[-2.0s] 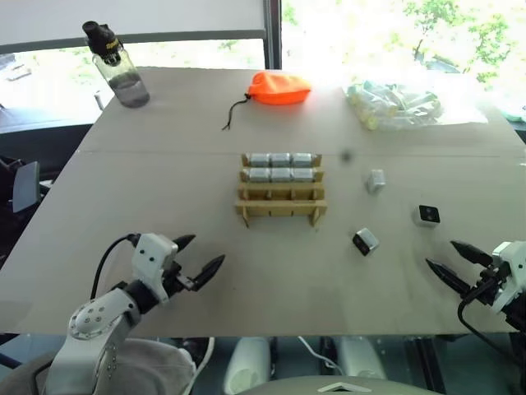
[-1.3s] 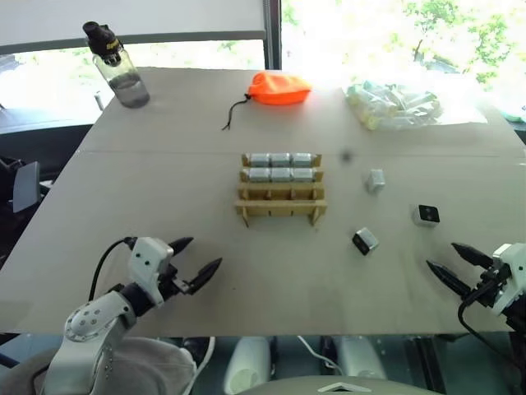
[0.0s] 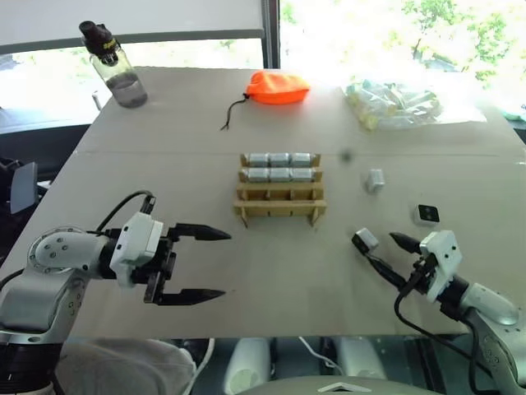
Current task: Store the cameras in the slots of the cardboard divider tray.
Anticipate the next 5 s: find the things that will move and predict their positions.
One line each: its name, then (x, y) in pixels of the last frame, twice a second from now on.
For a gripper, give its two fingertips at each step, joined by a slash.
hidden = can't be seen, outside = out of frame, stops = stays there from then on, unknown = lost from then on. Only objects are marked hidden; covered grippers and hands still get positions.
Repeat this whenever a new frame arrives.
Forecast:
small silver and black camera: (366, 241) (366, 241) (341, 202) (247, 181) (245, 195) (243, 195) (248, 195) stops
small silver and black camera: (427, 216) (427, 216) (423, 214) (422, 213) (420, 212) (417, 211) hidden (422, 214) (422, 214) (422, 214) (385, 208)
small silver camera: (376, 181) (376, 181) (371, 179) hidden (367, 179) (365, 178) (368, 179) stops
cardboard divider tray: (281, 190) (281, 190) (276, 190) (273, 191) (273, 191) (270, 191) (273, 190) stops
left gripper: (232, 238)/(226, 292) (232, 231)/(226, 285) (219, 225)/(217, 275) (156, 223)/(171, 262) (144, 224)/(164, 262) (144, 216)/(165, 255) (164, 210)/(181, 251) (192, 197)/(204, 241) (212, 194)/(220, 239) (232, 191)/(236, 237) (246, 186)/(251, 225)
right gripper: (364, 253)/(389, 234) (356, 244)/(372, 235) (330, 206)/(349, 194) (237, 188)/(245, 171) (237, 202)/(246, 185) (234, 202)/(244, 186) (279, 196)/(293, 168) (344, 185)/(367, 155) (370, 198)/(396, 181) (395, 210)/(426, 206) (376, 212)/(390, 203)

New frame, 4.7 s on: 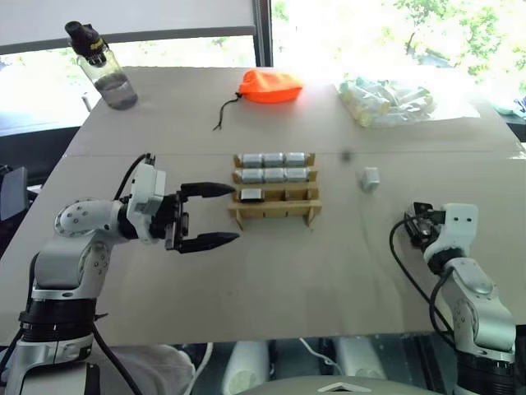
small silver and black camera: (422, 214) (361, 205) (301, 195) (282, 199) (272, 195) (269, 182) (271, 177) (278, 183) (281, 186) (283, 189) (282, 190)
left gripper: (236, 190)/(240, 235) (253, 183)/(258, 218) (270, 175)/(275, 202) (274, 183)/(278, 209) (275, 181)/(280, 204) (271, 168)/(276, 189) (272, 164)/(279, 183) (279, 170)/(287, 189) (284, 174)/(290, 192) (285, 176)/(292, 195) (283, 178)/(291, 197)
right gripper: (407, 213)/(429, 211) (355, 211)/(364, 197) (304, 208)/(300, 182) (286, 210)/(281, 188) (285, 212)/(284, 187) (308, 216)/(316, 180) (332, 235)/(348, 194) (353, 258)/(372, 221) (371, 265)/(388, 227) (382, 277)/(397, 238) (382, 275)/(399, 237)

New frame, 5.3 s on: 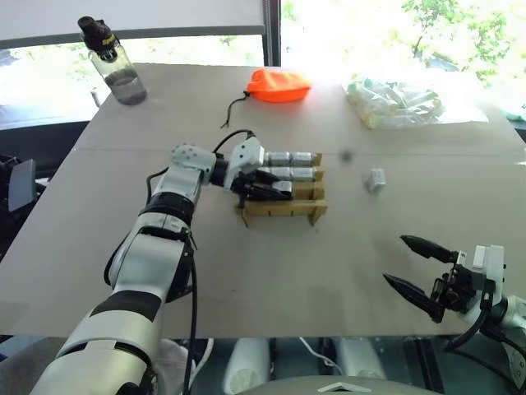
small silver camera: (376, 181) (375, 181) (372, 179) (371, 179) (373, 175) (317, 183) (302, 191) stops
left gripper: (283, 179)/(292, 197) (282, 176)/(279, 209) (256, 179)/(259, 218) (235, 184)/(248, 222) (237, 180)/(250, 218) (210, 180)/(219, 216) (210, 192)/(213, 231) (203, 194)/(209, 235) (204, 190)/(210, 231) (207, 191)/(214, 230) (207, 191)/(215, 229)
right gripper: (382, 274)/(399, 236) (377, 251)/(399, 219) (356, 187)/(389, 176) (360, 182)/(382, 180) (366, 178)/(384, 176) (315, 191)/(322, 173) (303, 197)/(309, 177) (298, 196)/(305, 176) (299, 201)/(299, 174) (301, 206)/(298, 173) (304, 216)/(300, 184)

